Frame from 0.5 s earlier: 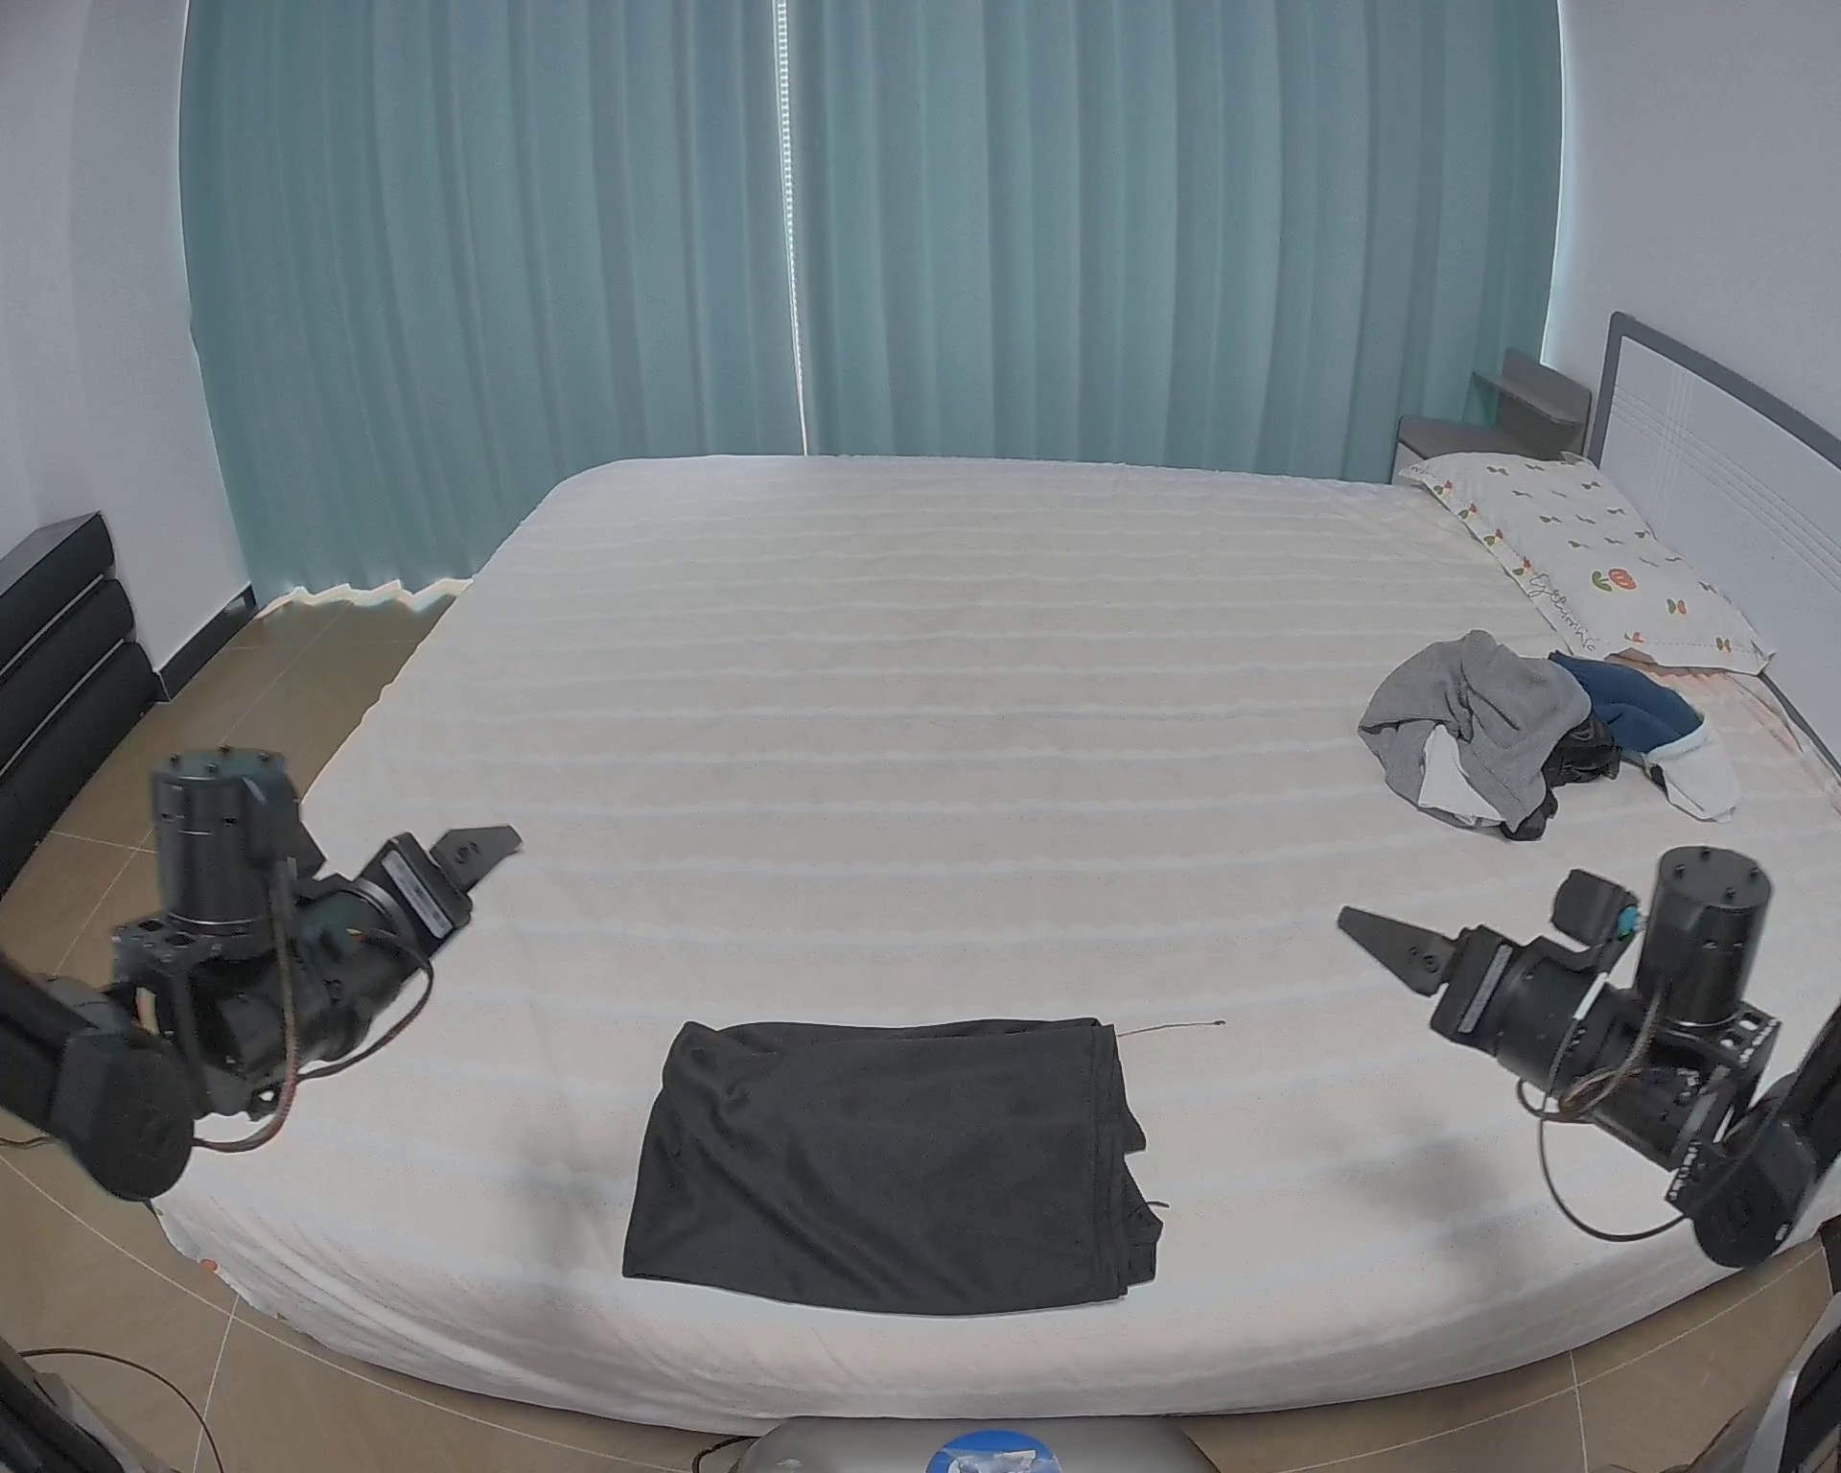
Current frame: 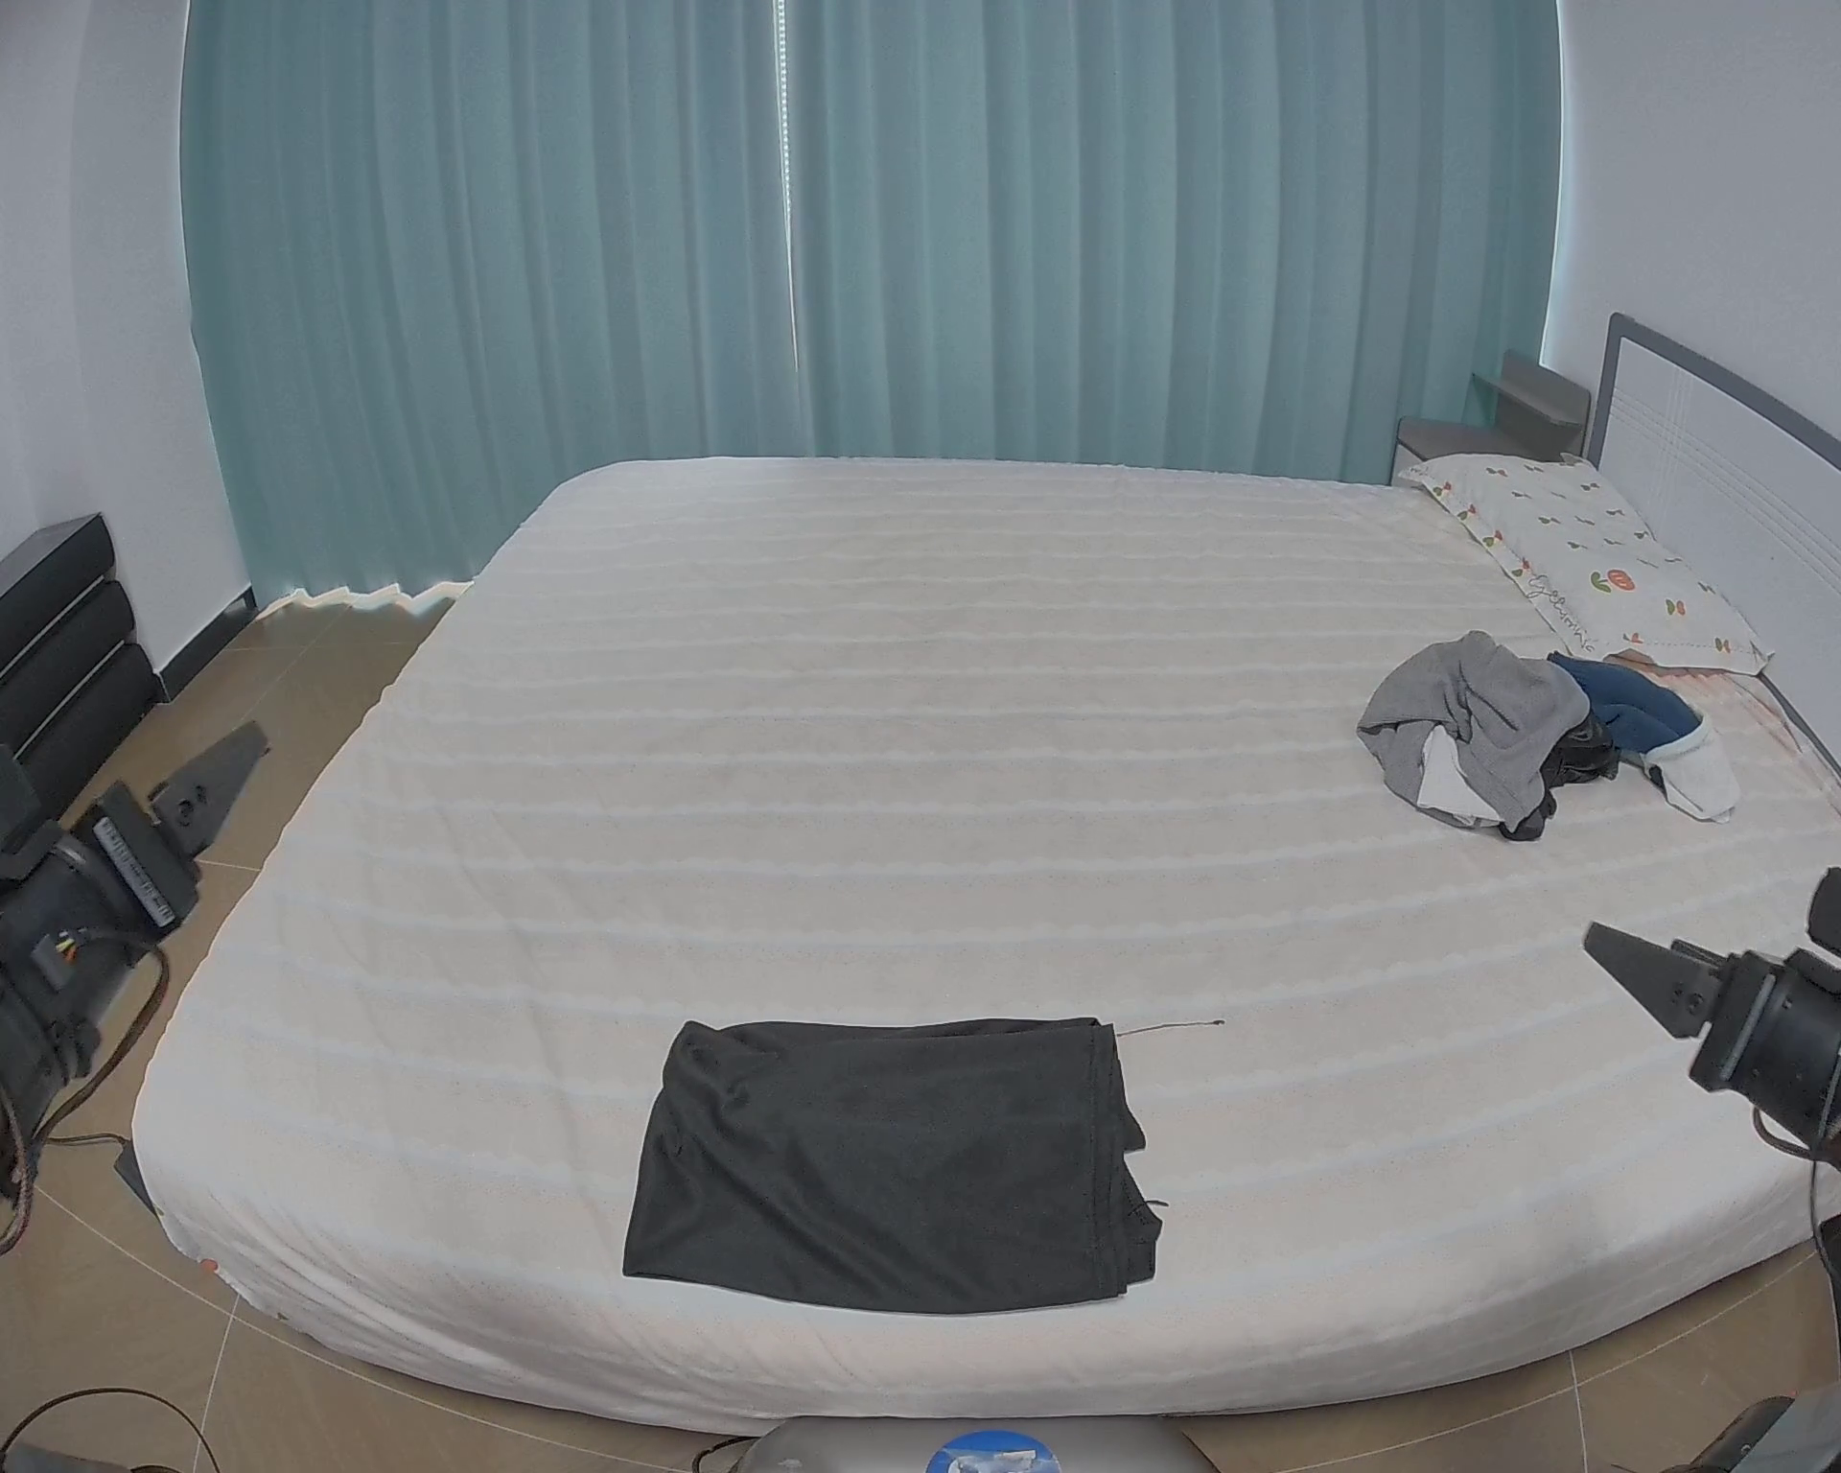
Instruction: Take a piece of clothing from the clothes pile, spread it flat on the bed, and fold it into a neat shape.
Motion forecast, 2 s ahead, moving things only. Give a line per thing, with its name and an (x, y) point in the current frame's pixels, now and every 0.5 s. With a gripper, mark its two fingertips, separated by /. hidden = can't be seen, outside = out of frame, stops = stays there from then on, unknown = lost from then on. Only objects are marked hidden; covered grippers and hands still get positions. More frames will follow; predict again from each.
robot's left gripper: (127, 831)/(228, 744) outside outside outside/(81, 1195) (56, 1206)/(176, 1262)
robot's right gripper: (1623, 931)/(1699, 949) (1778, 1161)/outside (1788, 1210)/outside (1751, 1216)/outside (1728, 1239)/(1829, 1172)

